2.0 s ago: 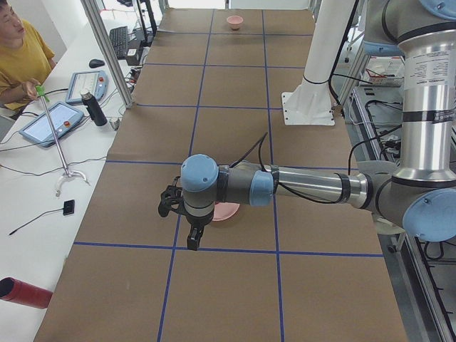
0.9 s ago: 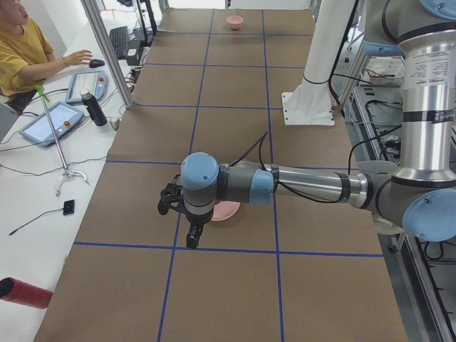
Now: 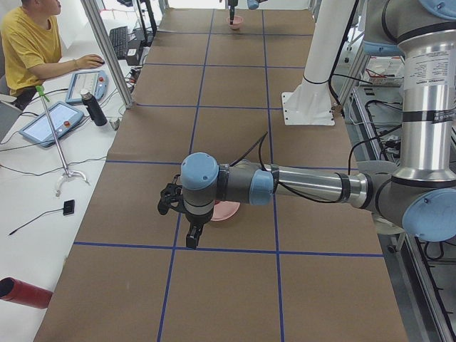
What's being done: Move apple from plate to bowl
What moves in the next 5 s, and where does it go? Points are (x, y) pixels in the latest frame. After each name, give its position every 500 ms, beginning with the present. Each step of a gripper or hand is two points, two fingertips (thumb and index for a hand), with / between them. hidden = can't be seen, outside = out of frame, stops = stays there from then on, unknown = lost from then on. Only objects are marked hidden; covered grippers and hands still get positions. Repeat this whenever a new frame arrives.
small pink bowl: (234, 22) (231, 22) (227, 21) (215, 26) (215, 52) (216, 77) (216, 96) (215, 98) stops
robot's left gripper: (194, 244)/(203, 218) (194, 244)/(203, 218) (194, 244)/(203, 218) (197, 246)/(205, 220) (198, 247)/(206, 221) (200, 249)/(208, 223) (201, 251)/(209, 225) (201, 251)/(209, 225) (201, 251)/(209, 225) (201, 251)/(209, 225) (199, 248)/(207, 222)
robot's right gripper: (232, 26)/(231, 21) (235, 27)/(235, 25) (227, 25)/(227, 25) (213, 29)/(213, 28) (210, 60)/(210, 60) (216, 90)/(216, 89) (214, 104)/(214, 103) (212, 107)/(212, 106) (212, 107)/(212, 106) (211, 108)/(212, 102) (195, 87)/(198, 77)

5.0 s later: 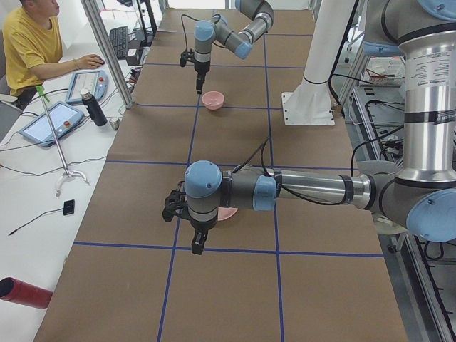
red and yellow apple: hidden hidden hidden (212, 194) (212, 194) (212, 194) (212, 194) (212, 190) (208, 159) (205, 128) (208, 113)
robot's left gripper: (199, 248)/(207, 222) (190, 237)/(201, 213) (186, 220)/(198, 197) (194, 198)/(201, 177) (205, 192)/(211, 174) (207, 202)/(214, 185) (209, 206)/(216, 189) (211, 203)/(217, 189) (207, 178)/(212, 165) (203, 134)/(206, 122) (209, 107)/(210, 97)
robot's right gripper: (195, 87)/(198, 77) (187, 52)/(187, 44) (192, 23)/(189, 16) (211, 7)/(208, 1) (218, 4)/outside stops

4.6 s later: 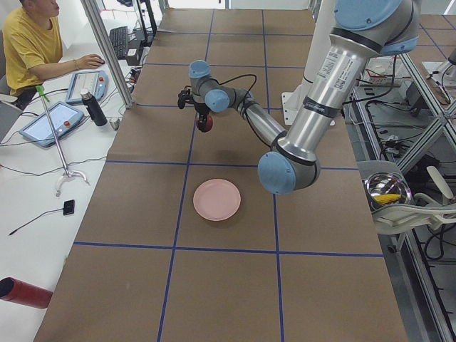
red and yellow apple: (204, 123) (209, 111) (213, 100) (213, 97) (213, 98) (213, 98) (213, 98) hidden (213, 98) stops
robot's left gripper: (204, 129)/(207, 117) (210, 105)/(211, 95) (216, 103)/(216, 94) (215, 105)/(215, 96) (214, 106)/(215, 95) (212, 101)/(213, 89) (204, 119)/(208, 107) (183, 166)/(193, 152) (174, 229)/(186, 208) (187, 263)/(197, 237) (186, 254)/(196, 228)

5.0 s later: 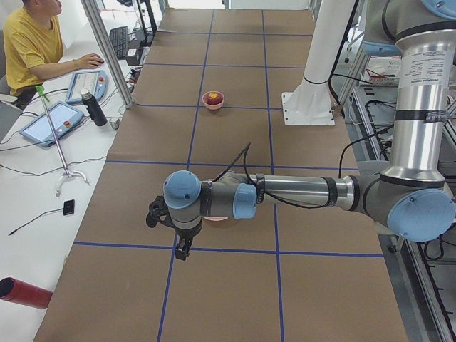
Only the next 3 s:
hand (person's right) on the left: (95, 59)/(104, 61) (95, 60)/(104, 61) (95, 60)/(104, 61) (95, 60)/(104, 61) (95, 60)/(104, 61) (89, 54)/(98, 55) (76, 40)/(85, 40)

